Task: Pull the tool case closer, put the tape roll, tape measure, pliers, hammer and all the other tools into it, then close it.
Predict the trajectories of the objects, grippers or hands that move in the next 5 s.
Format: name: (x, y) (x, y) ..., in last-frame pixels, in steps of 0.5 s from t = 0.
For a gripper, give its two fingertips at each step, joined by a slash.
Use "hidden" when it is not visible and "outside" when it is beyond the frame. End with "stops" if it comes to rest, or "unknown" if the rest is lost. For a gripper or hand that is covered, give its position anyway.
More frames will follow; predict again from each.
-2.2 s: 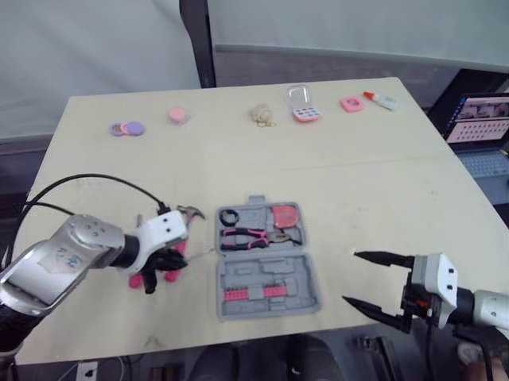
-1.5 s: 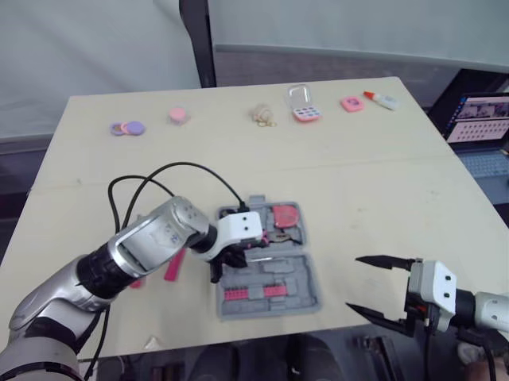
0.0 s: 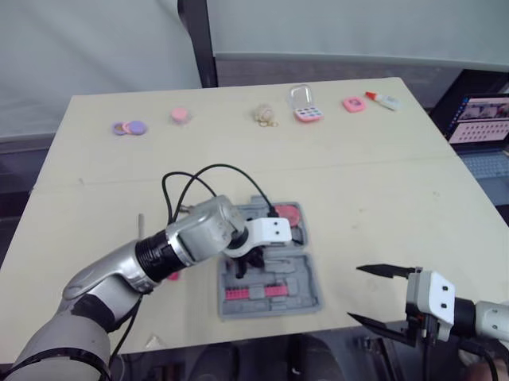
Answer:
pink-handled hammer: (183, 241) (183, 241) (183, 241) (183, 241) (183, 241) (183, 242) (185, 243) (186, 244) (189, 246) (194, 248) (193, 251)
pink-handled screwdriver: (139, 252) (139, 252) (139, 252) (139, 252) (139, 252) (140, 252) (141, 253) (142, 254) (146, 255) (151, 257) (149, 260)
left gripper: (258, 260)/(259, 265) (260, 262)/(261, 266) (262, 264)/(263, 267) (263, 261)/(264, 264) (256, 250)/(257, 252) (252, 248)/(253, 250) (253, 251)/(254, 253) (254, 254)/(255, 256) (257, 256)/(257, 258) (260, 258)/(261, 261) (259, 262)/(260, 264)

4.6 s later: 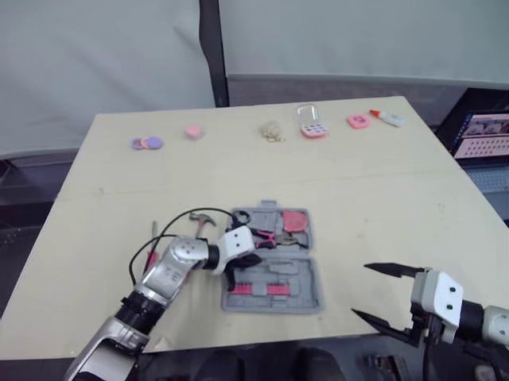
pink-handled hammer: (195, 248) (192, 251) (185, 247) (181, 247) stops
pink-handled screwdriver: (152, 257) (149, 260) (142, 257) (137, 256) stops
left gripper: (261, 259)/(262, 261) (259, 263)/(260, 265) (237, 237)/(238, 240) (188, 247)/(189, 250) (144, 286)/(145, 288) (133, 285)/(144, 291) (131, 273)/(152, 284) (134, 257)/(164, 271) (158, 228)/(191, 236) (168, 230)/(195, 236) (173, 228)/(196, 234)
right gripper: (363, 266)/(351, 309) (363, 261)/(349, 305) (358, 255)/(344, 297) (356, 249)/(343, 291) (354, 248)/(341, 287) (353, 243)/(341, 282) (353, 236)/(341, 277) (351, 231)/(340, 273) (347, 233)/(336, 275) (352, 237)/(342, 278) (357, 238)/(345, 279)

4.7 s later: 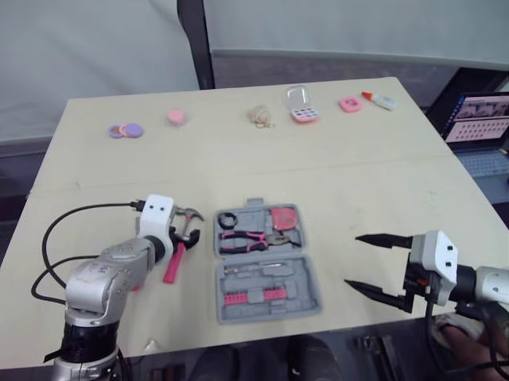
pink-handled hammer: (180, 244) (181, 243) (184, 242) (187, 241) (186, 242) (195, 242) (213, 241) (242, 255) (260, 267) (266, 272) (271, 275)
left gripper: (171, 229)/(196, 235) (175, 228)/(196, 234) (184, 224)/(201, 229) (190, 223)/(200, 226) (189, 222)/(196, 225) (206, 226)/(211, 230) (236, 234)/(239, 239) (269, 253)/(269, 260) (283, 265)/(283, 271) (289, 269)/(289, 275) (293, 271)/(293, 278)
right gripper: (355, 238)/(344, 279) (359, 237)/(346, 279) (362, 238)/(349, 279) (363, 238)/(350, 279) (363, 239)/(350, 280) (366, 243)/(352, 284) (369, 250)/(356, 291) (369, 260)/(358, 302) (369, 265)/(358, 307) (368, 268)/(357, 311) (367, 271)/(356, 314)

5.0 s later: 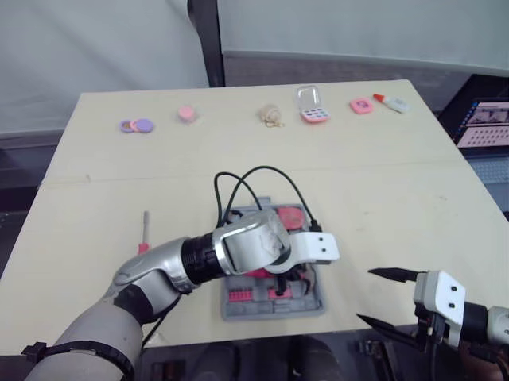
pink-handled screwdriver: (144, 248) (144, 248) (144, 248) (144, 248) (144, 248) (144, 248) (144, 248) (144, 250) (149, 253) (151, 256) (144, 255)
left gripper: (293, 271)/(293, 278) (299, 275)/(299, 283) (305, 279)/(305, 289) (308, 249)/(309, 252) (288, 257)/(289, 260) (279, 267)/(279, 270) (273, 275)/(274, 277) (272, 277)/(273, 280) (274, 279)/(275, 282) (265, 281)/(267, 285) (208, 276)/(219, 288)

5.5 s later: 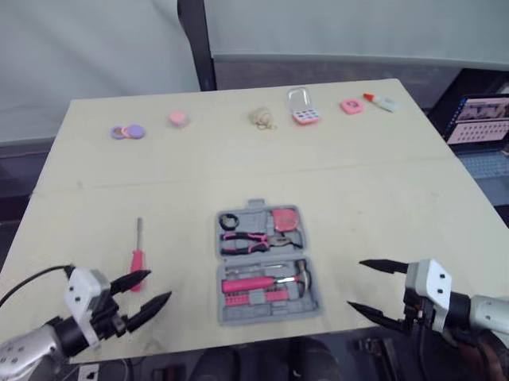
pink-handled screwdriver: (138, 255) (138, 256) (138, 256) (139, 255) (139, 255) (138, 255) (137, 255) (138, 253) (142, 250) (143, 250) (146, 247)
left gripper: (151, 271)/(172, 292) (144, 314)/(170, 345) (142, 313)/(170, 342) (132, 311)/(164, 329) (125, 302)/(158, 312) (125, 283)/(157, 290) (124, 263)/(155, 268) (126, 256)/(153, 261) (131, 255)/(155, 259) (137, 254)/(152, 256) (140, 250)/(150, 252)
right gripper: (359, 262)/(347, 302) (360, 277)/(349, 316) (363, 277)/(351, 316) (355, 260)/(343, 304) (349, 250)/(338, 296) (350, 251)/(338, 295) (350, 251)/(339, 294) (351, 251)/(339, 293) (354, 249)/(340, 291) (355, 249)/(342, 291) (361, 251)/(347, 293)

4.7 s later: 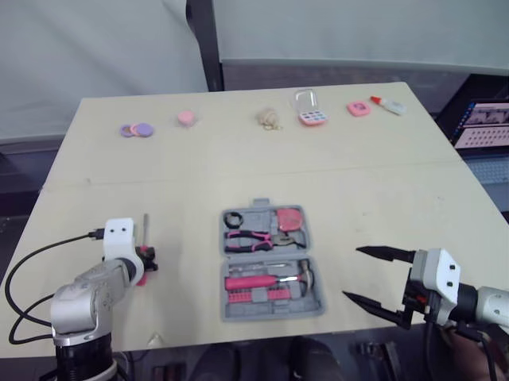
pink-handled screwdriver: (143, 250) (147, 244) (205, 251) (238, 270) (248, 293) (259, 300) (270, 301) (273, 305) (274, 305) (268, 302) (263, 298)
left gripper: (139, 253)/(149, 255) (141, 248)/(150, 250) (198, 251)/(202, 258) (228, 270)/(231, 278) (239, 290)/(241, 298) (253, 295)/(254, 303) (263, 297)/(263, 306) (265, 300)/(265, 309) (266, 300)/(266, 309) (262, 298)/(262, 306) (258, 294)/(258, 303)
right gripper: (355, 249)/(342, 291) (365, 252)/(350, 294) (375, 253)/(360, 294) (371, 259)/(355, 301) (361, 269)/(349, 312) (361, 274)/(351, 319) (363, 278)/(355, 327) (363, 279)/(355, 328) (363, 281)/(355, 330) (363, 278)/(353, 326) (363, 276)/(353, 323)

